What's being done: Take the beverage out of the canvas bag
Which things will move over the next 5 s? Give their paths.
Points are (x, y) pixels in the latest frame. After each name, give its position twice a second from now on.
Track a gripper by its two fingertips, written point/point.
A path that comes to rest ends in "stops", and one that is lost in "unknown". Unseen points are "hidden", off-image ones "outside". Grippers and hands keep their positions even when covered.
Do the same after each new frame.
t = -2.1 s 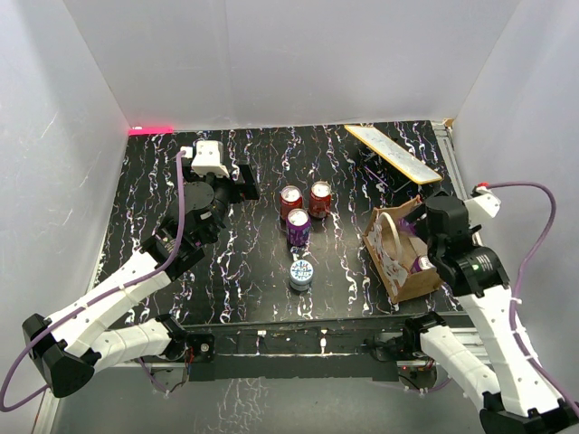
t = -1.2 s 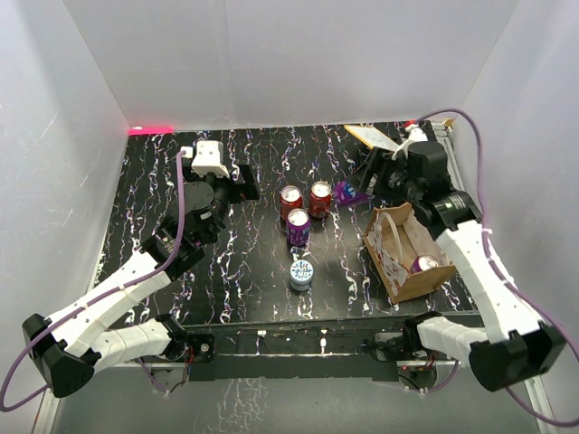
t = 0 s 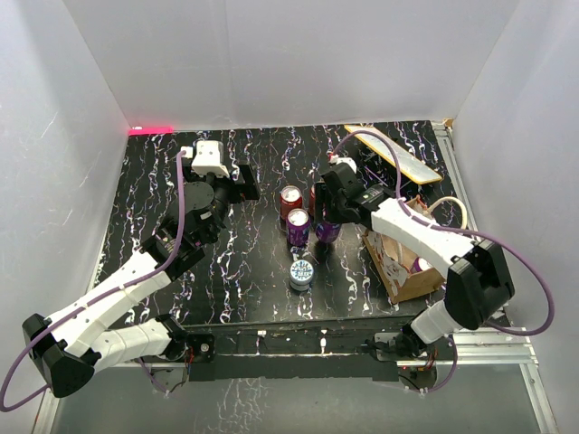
right gripper: (319, 218)/(337, 222) (317, 220)/(337, 222) (317, 218)/(338, 221) (317, 219)/(338, 221) (313, 211)/(340, 217) (350, 207)/(370, 213) (397, 216)/(419, 233) (403, 236)/(428, 260) (405, 240)/(428, 263) (407, 242)/(430, 264) (416, 242)/(442, 267)

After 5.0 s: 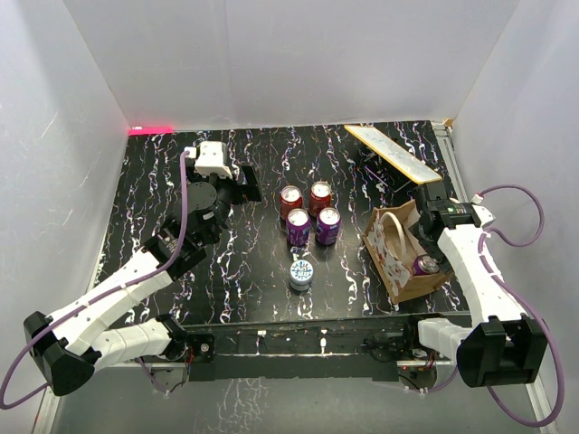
purple soda can: (423, 269) (423, 272) (423, 274) (421, 272) (422, 257) (417, 225) (381, 189) (364, 189) (361, 197) (355, 205) (353, 207)
right gripper: (416, 242)/(442, 268) (417, 253)/(438, 273) (417, 262)/(435, 282) (414, 260)/(430, 281) (415, 245)/(429, 270) (415, 221)/(425, 241) (383, 183)/(393, 201) (365, 179)/(374, 194) (357, 188)/(371, 196) (348, 195)/(364, 201) (343, 199)/(363, 202)

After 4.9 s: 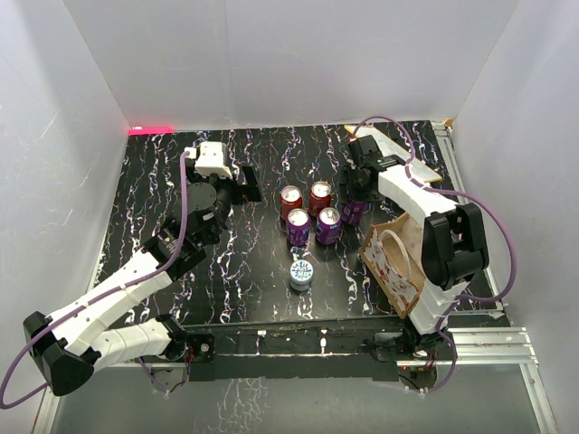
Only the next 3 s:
left gripper: (259, 199)/(207, 201) (259, 199)/(207, 201) (259, 199)/(207, 201) (260, 199)/(208, 200) (257, 196)/(204, 196) (234, 188)/(199, 172) (217, 183)/(217, 145)
right gripper: (344, 199)/(363, 202) (340, 201)/(362, 203) (340, 192)/(365, 194) (357, 197)/(379, 204) (376, 197)/(396, 212) (385, 181)/(402, 215) (403, 177)/(418, 217)

